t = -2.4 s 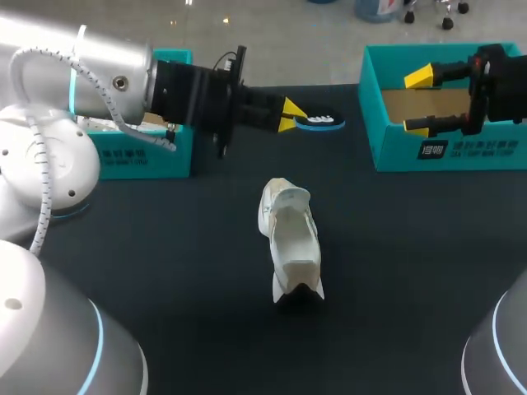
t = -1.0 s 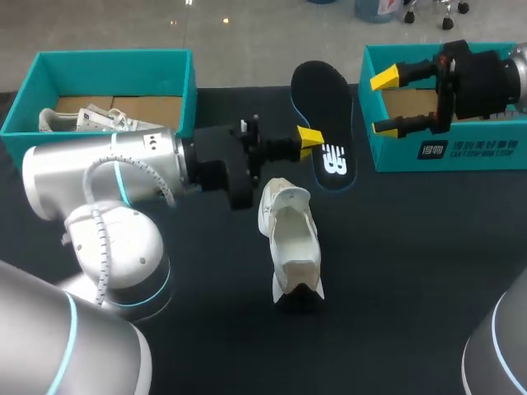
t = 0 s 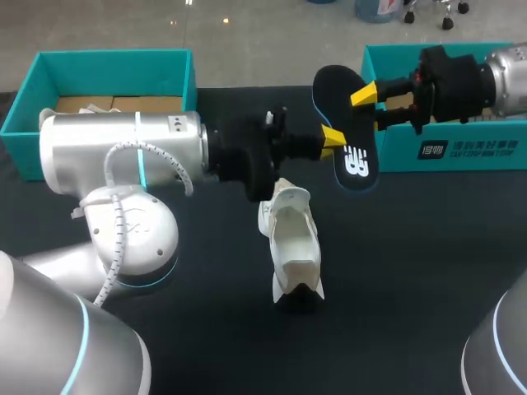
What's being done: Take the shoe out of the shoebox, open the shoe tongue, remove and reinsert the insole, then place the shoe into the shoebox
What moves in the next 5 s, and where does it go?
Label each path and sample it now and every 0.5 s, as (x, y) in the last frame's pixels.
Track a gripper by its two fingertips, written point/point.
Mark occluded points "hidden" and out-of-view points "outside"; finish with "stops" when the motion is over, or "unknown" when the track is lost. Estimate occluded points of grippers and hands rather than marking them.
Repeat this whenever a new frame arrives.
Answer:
black and blue insole: (348, 127) (349, 131) (350, 137) (346, 142) (342, 147) (338, 150) (334, 145) (329, 140) (328, 136) (330, 135) (333, 134)
robot's left gripper: (342, 140)/(341, 142) (342, 144)/(340, 147) (335, 127)/(319, 158) (321, 122)/(288, 158) (316, 121)/(271, 145) (321, 113)/(271, 134) (328, 85)/(275, 104) (340, 78)/(285, 86) (346, 76)/(291, 77) (351, 75)/(296, 77) (338, 83)/(284, 90)
robot's right gripper: (351, 103)/(353, 119) (352, 114)/(352, 116) (353, 121)/(353, 123) (351, 128)/(351, 130) (347, 137)/(347, 139) (340, 137)/(341, 139) (337, 123)/(337, 125) (332, 123)/(332, 125) (332, 122)/(332, 124) (334, 121)/(334, 123) (338, 119)/(338, 121)

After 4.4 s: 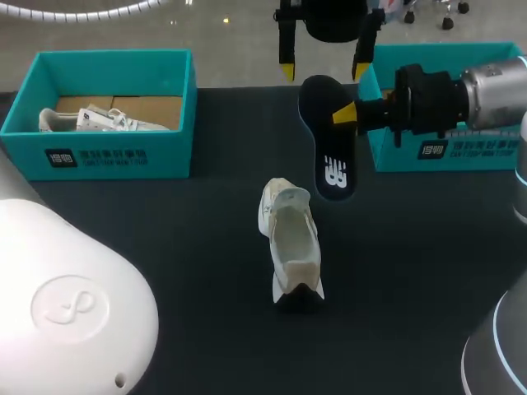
black and blue insole: (329, 135) (333, 134) (333, 136) (335, 142) (337, 129) (336, 127) (331, 130) (328, 133) (326, 134) (325, 136) (325, 140)
robot's left gripper: (349, 77)/(294, 78) (344, 81)/(288, 87) (317, 91)/(265, 105) (306, 92)/(261, 113) (301, 88)/(264, 117) (291, 89)/(268, 125) (296, 103)/(290, 122) (314, 107)/(310, 124) (323, 112)/(320, 124) (322, 117)/(321, 123) (323, 121)/(322, 124)
robot's right gripper: (333, 121)/(333, 123) (338, 120)/(338, 122) (338, 120)/(338, 122) (339, 126)/(339, 128) (341, 115)/(341, 117) (341, 111)/(341, 114) (336, 115)/(336, 117) (333, 118)/(333, 120) (329, 119)/(329, 122) (329, 120)/(329, 122) (332, 117)/(333, 130)

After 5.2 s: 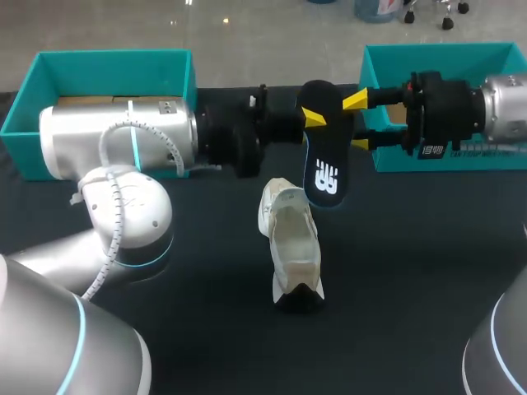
black and blue insole: (325, 142) (324, 142) (324, 142) (324, 142) (323, 142) (322, 146) (321, 150) (299, 160) (278, 170) (287, 186) (296, 200)
robot's left gripper: (322, 122)/(322, 125) (321, 123)/(320, 126) (320, 123)/(320, 126) (320, 123)/(319, 126) (320, 123)/(319, 126) (320, 123)/(319, 126) (319, 134)/(318, 137) (293, 155)/(292, 159) (281, 172)/(281, 175) (282, 179)/(282, 183) (293, 210)/(293, 214)
robot's right gripper: (342, 108)/(344, 134) (383, 119)/(392, 157) (391, 117)/(402, 156) (417, 147)/(430, 180) (444, 165)/(459, 197) (450, 174)/(466, 206) stops

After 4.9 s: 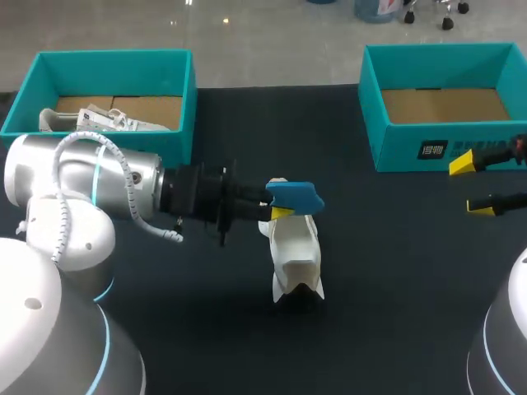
black and blue insole: (295, 198) (302, 204) (311, 209) (320, 212) (320, 217) (319, 217) (316, 216) (313, 221) (305, 227) stops
robot's left gripper: (292, 206)/(291, 210) (300, 216)/(300, 219) (301, 219)/(301, 223) (312, 221)/(312, 224) (314, 225)/(314, 228) (314, 226)/(313, 229) (308, 226)/(308, 229) (306, 230)/(306, 233) (297, 236)/(297, 239) stops

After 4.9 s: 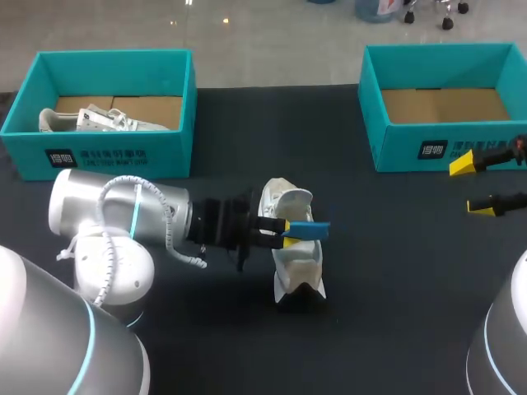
black and blue insole: (306, 230) (304, 232) (302, 233) (300, 239) (300, 242) (299, 239) (297, 237) (295, 235) (295, 233) stops
robot's left gripper: (300, 237)/(300, 240) (297, 234)/(297, 237) (296, 236)/(295, 239) (296, 235)/(295, 241) (297, 231)/(296, 244) (292, 239)/(292, 242) (291, 236)/(290, 239) (295, 232)/(294, 242) (289, 237)/(288, 240) (296, 229)/(295, 242) (291, 240)/(291, 243)

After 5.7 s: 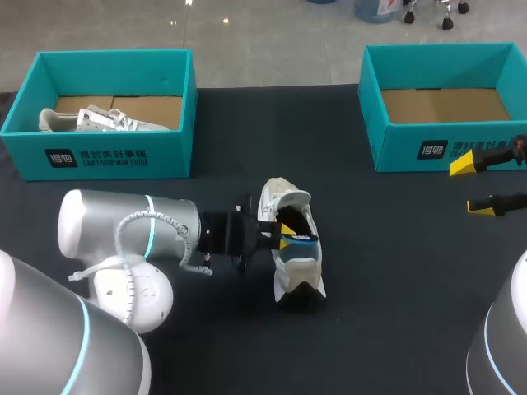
robot's left gripper: (292, 236)/(292, 239) (291, 237)/(291, 249) (292, 240)/(292, 243) (296, 240)/(295, 243) (294, 235)/(292, 250) (292, 247)/(292, 249) (293, 249)/(293, 250) (293, 238)/(291, 251) (290, 239)/(289, 247) (287, 242)/(287, 245) (292, 245)/(292, 246)

